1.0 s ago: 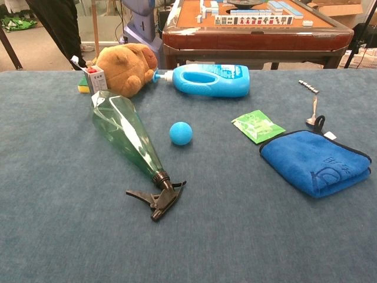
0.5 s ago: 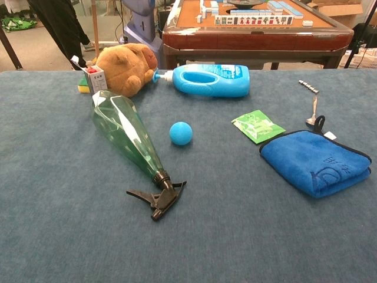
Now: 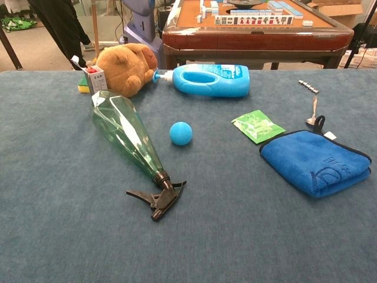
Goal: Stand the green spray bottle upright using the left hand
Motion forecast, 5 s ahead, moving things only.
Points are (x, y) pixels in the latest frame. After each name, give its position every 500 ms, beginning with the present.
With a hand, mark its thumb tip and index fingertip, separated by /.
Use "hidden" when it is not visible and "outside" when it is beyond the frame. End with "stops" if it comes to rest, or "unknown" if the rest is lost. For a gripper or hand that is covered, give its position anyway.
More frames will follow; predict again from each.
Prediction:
green spray bottle: (133, 145) (133, 145) (133, 145) (133, 145) (133, 145) (127, 147) (101, 155) (98, 154) (98, 154) stops
left robot hand: outside (15, 113)/(54, 60) (90, 94)/(125, 77) (125, 96)/(152, 89) (136, 106)/(153, 102) (123, 107)/(133, 109) (83, 112)/(88, 117) (83, 126)/(95, 113) (96, 154)/(124, 128) (110, 172)/(139, 144) (106, 169)/(132, 146)

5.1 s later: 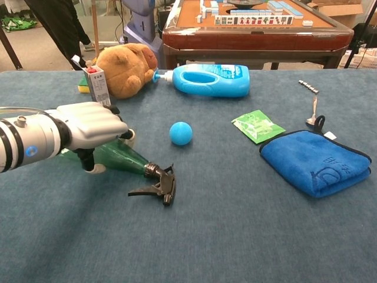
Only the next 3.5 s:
green spray bottle: (97, 151) (97, 124) (99, 88) (91, 84) (82, 88) stops
left robot hand: (104, 168)/(130, 146) (111, 135)/(130, 107) (108, 78)/(106, 44) (96, 68)/(81, 43) (82, 87)/(67, 60) (80, 90)/(62, 50) (75, 93)/(60, 50) (24, 106)/(28, 61)

